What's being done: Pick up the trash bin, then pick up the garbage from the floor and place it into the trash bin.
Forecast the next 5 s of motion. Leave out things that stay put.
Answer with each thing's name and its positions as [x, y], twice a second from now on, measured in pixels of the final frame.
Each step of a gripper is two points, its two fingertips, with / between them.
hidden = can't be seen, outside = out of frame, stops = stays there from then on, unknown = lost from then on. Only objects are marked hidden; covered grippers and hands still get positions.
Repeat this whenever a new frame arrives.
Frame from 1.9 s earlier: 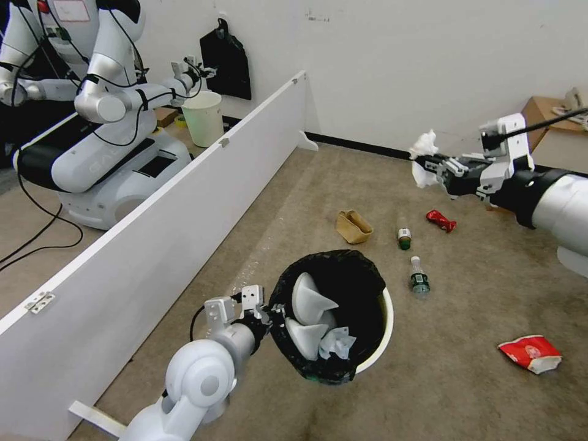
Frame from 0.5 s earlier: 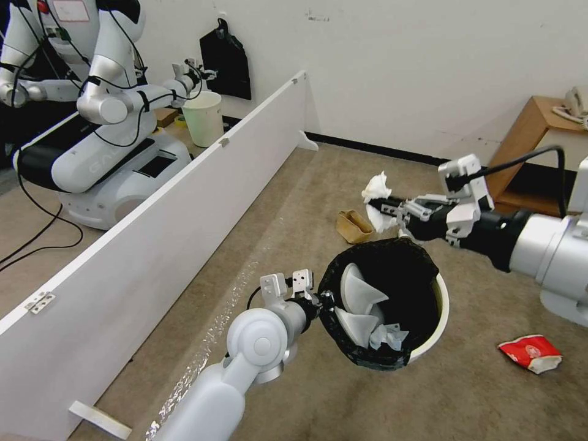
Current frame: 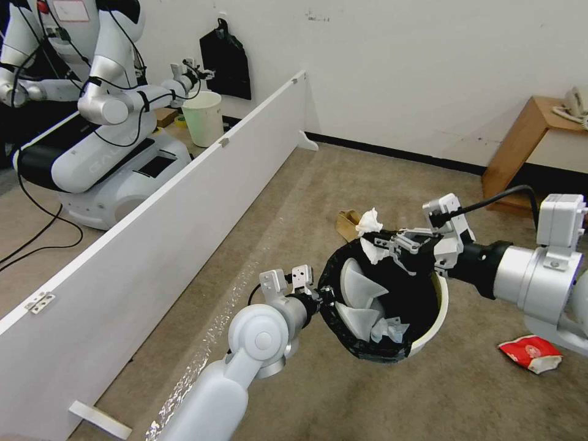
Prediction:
trash bin with black liner: [383, 297] [381, 292] [380, 293] [380, 295] [380, 296] [380, 297] [379, 297] [369, 301] [345, 309] [317, 316] [289, 324]
crumpled white tissue: [371, 235] [371, 260] [369, 279] [355, 305] [340, 331] [324, 397] [321, 411] stops
robot's left gripper: [334, 288]/[335, 288] [333, 286]/[334, 285] [332, 287]/[333, 287] [331, 289]/[332, 289] [332, 289]/[333, 289] [331, 289]/[332, 289] [330, 290]/[331, 290] [323, 295]/[324, 295] [299, 303]/[299, 303] [270, 313]/[271, 313] [246, 322]/[246, 322]
robot's right gripper: [367, 233]/[366, 233] [367, 257]/[367, 257] [369, 271]/[368, 272] [376, 268]/[361, 276] [383, 263]/[354, 279] [383, 260]/[354, 276] [383, 258]/[355, 273] [384, 250]/[354, 267] [387, 242]/[351, 264] [389, 231]/[353, 254] [391, 225]/[354, 250]

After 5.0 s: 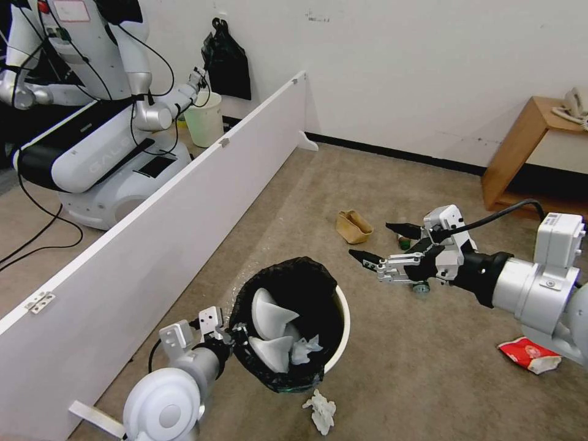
trash bin with black liner: [289, 324] [266, 322] [258, 314] [259, 308] [265, 306] [268, 305] [266, 306] [265, 306] [263, 305] stops
robot's left gripper: [246, 322]/[246, 322] [223, 323]/[224, 322] [216, 318]/[217, 317] [220, 312]/[221, 311] [227, 311]/[228, 310] [227, 309]/[228, 309] [228, 310]/[228, 310] [226, 310]/[226, 310] stops
robot's right gripper: [391, 225]/[354, 250] [390, 238]/[355, 264] [392, 263]/[360, 289] [387, 290]/[358, 316] [389, 308]/[362, 334] [388, 319]/[362, 347] [377, 328]/[351, 353] [358, 344]/[332, 367] [349, 360]/[324, 382] [342, 371]/[317, 393] [336, 384]/[311, 405]

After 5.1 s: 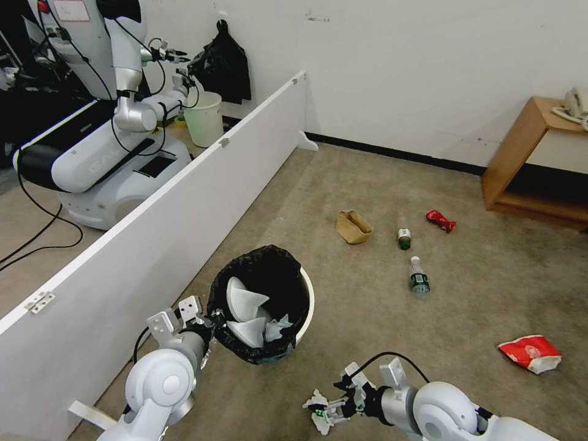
black plastic bag: [221, 64] [221, 64] [221, 64] [219, 64] [219, 64] [219, 63] [219, 63] [219, 63] [219, 63] [216, 64] [206, 63]
robot's right gripper: [336, 385]/[311, 406] [339, 395]/[313, 415] [333, 397]/[307, 416] [336, 400]/[310, 419] [351, 404]/[326, 421] [348, 400]/[324, 417] [343, 394]/[319, 410] [337, 398]/[314, 412] [341, 401]/[317, 414] [348, 399]/[322, 410] [346, 399]/[320, 410]

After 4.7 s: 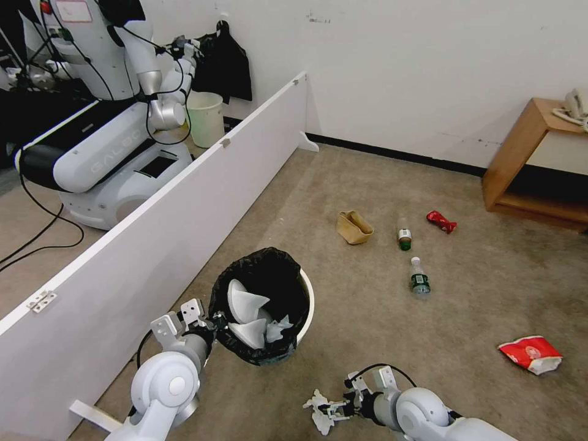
black plastic bag: [215, 65] [200, 61] [190, 68] [188, 70] [193, 67] [201, 71] [203, 80] [203, 89] [201, 94] [198, 93] [195, 91]
robot's right gripper: [348, 398]/[321, 410] [344, 398]/[318, 409] [342, 400]/[316, 412] [341, 402]/[315, 414] [340, 402]/[314, 414] [327, 399]/[313, 405] [326, 394]/[326, 394] [328, 390]/[328, 390] [334, 390]/[321, 395] [344, 397]/[317, 407] [341, 400]/[314, 410]

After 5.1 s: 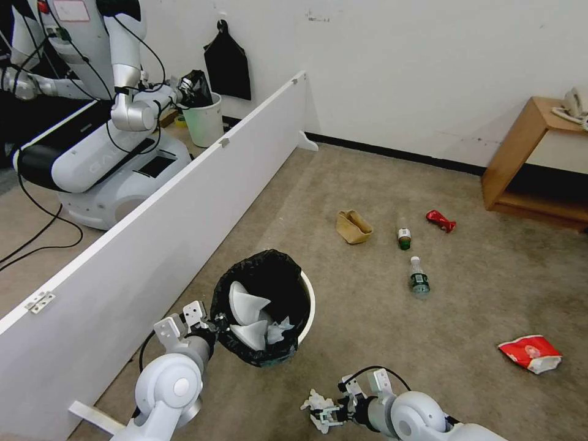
trash bin with black liner: [263, 308] [262, 308] [261, 309] [260, 308] [261, 307] [261, 307] [262, 307] [265, 307] [266, 306] [269, 306] [276, 305]
crumpled white tissue: [319, 411] [319, 411] [319, 411] [317, 411] [320, 407] [319, 407] [316, 411] [322, 404] [328, 390] [338, 380] [374, 370]
black plastic bag: [195, 90] [193, 90] [194, 89] [190, 89] [183, 91] [181, 93] [185, 93] [187, 93] [187, 96] [187, 102] [188, 105]
robot's left gripper: [224, 313]/[225, 313] [223, 313]/[224, 313] [222, 314]/[223, 314] [222, 314]/[223, 313] [222, 314]/[223, 314] [223, 313]/[224, 312] [223, 313]/[224, 313] [226, 312]/[227, 312] [227, 311]/[228, 310] [230, 309]/[231, 309] [237, 308]/[238, 308]
robot's right gripper: [340, 401]/[313, 412] [341, 408]/[314, 419] [341, 406]/[314, 416] [338, 405]/[314, 414] [330, 404]/[318, 408] [323, 409]/[323, 409] [319, 409]/[319, 409] [327, 398]/[327, 398] [334, 385]/[334, 385] [344, 375]/[344, 375] [380, 372]/[380, 372]

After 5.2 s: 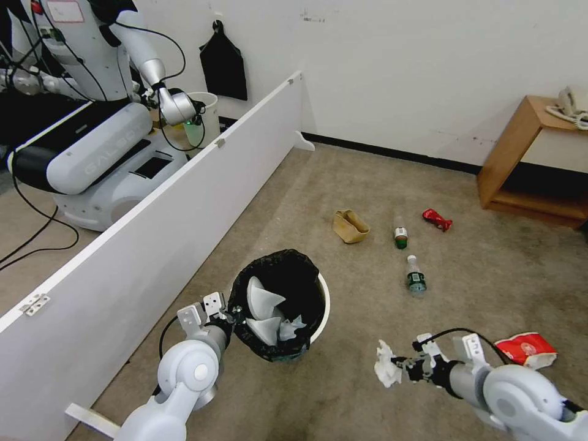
trash bin with black liner: [278, 305] [278, 307] [276, 306] [274, 306] [275, 309] [277, 308] [278, 305] [280, 305] [293, 306] [305, 308] [312, 309]
crumpled white tissue: [388, 366] [397, 348] [382, 323] [369, 299] [361, 283] [354, 272] [346, 264] [345, 249] [340, 257] [335, 265] [332, 269]
robot's left gripper: [240, 306]/[241, 306] [242, 308]/[243, 307] [239, 312]/[240, 312] [238, 316]/[239, 316] [242, 319]/[242, 319] [237, 311]/[238, 311] [240, 305]/[240, 305] [242, 305]/[243, 305] [252, 305]/[253, 305] [264, 304]/[264, 304] [277, 303]/[277, 302]
robot's right gripper: [391, 362]/[391, 363] [401, 339]/[401, 339] [387, 312]/[387, 312] [375, 290]/[375, 290] [369, 273]/[369, 273] [363, 264]/[363, 264] [352, 251]/[352, 251] [352, 236]/[352, 236] [347, 232]/[346, 232] [340, 242]/[340, 242] [337, 260]/[337, 260]

